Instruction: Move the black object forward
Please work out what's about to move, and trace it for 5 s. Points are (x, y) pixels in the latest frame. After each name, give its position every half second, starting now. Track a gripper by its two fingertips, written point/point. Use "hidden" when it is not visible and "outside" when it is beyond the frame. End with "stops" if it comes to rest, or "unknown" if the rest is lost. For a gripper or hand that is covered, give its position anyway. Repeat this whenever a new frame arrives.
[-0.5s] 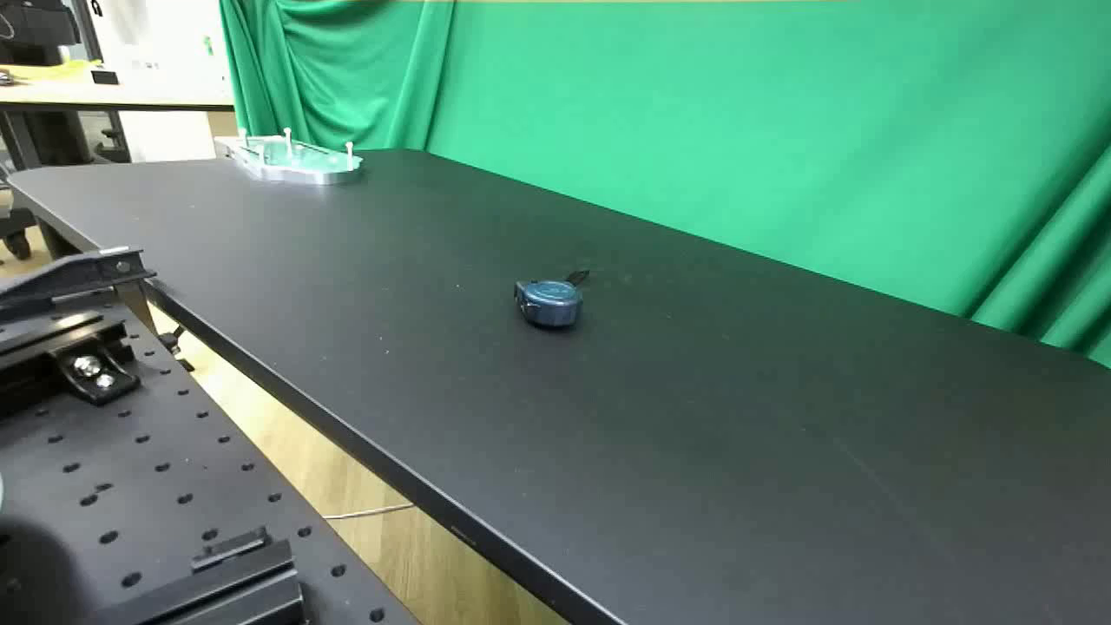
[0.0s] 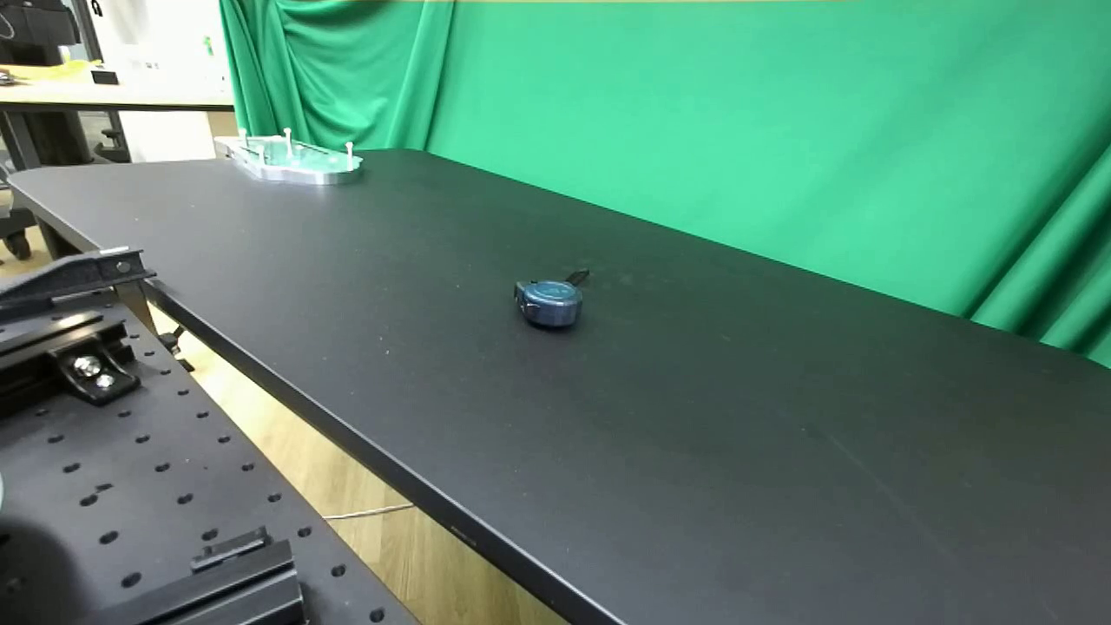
robot gripper: outside outside (507, 26)/(583, 23) (519, 118)/(588, 131) (515, 191)/(578, 213) (521, 192)/(581, 215) (519, 231)/(571, 260) (521, 272)/(568, 306) (521, 278)/(559, 314) (537, 289)/(565, 326) (557, 279)/(584, 314)

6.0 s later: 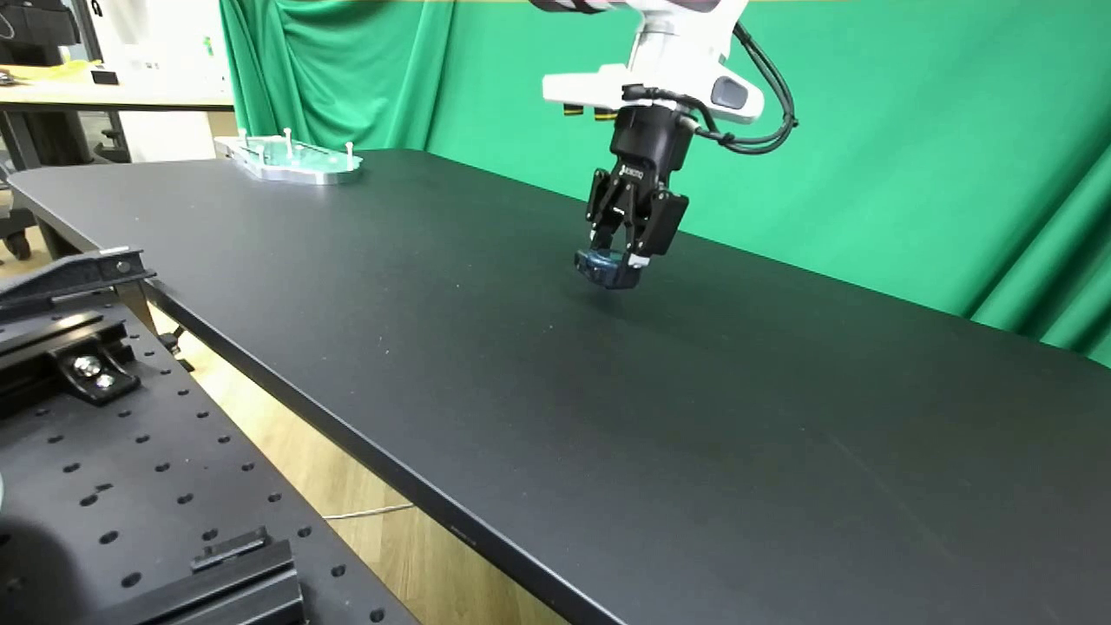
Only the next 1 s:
dark blue tape measure: (606, 269) (616, 287) (620, 292)
robot gripper: (597, 257)/(623, 288) (608, 274)/(637, 304) (611, 274)/(654, 304)

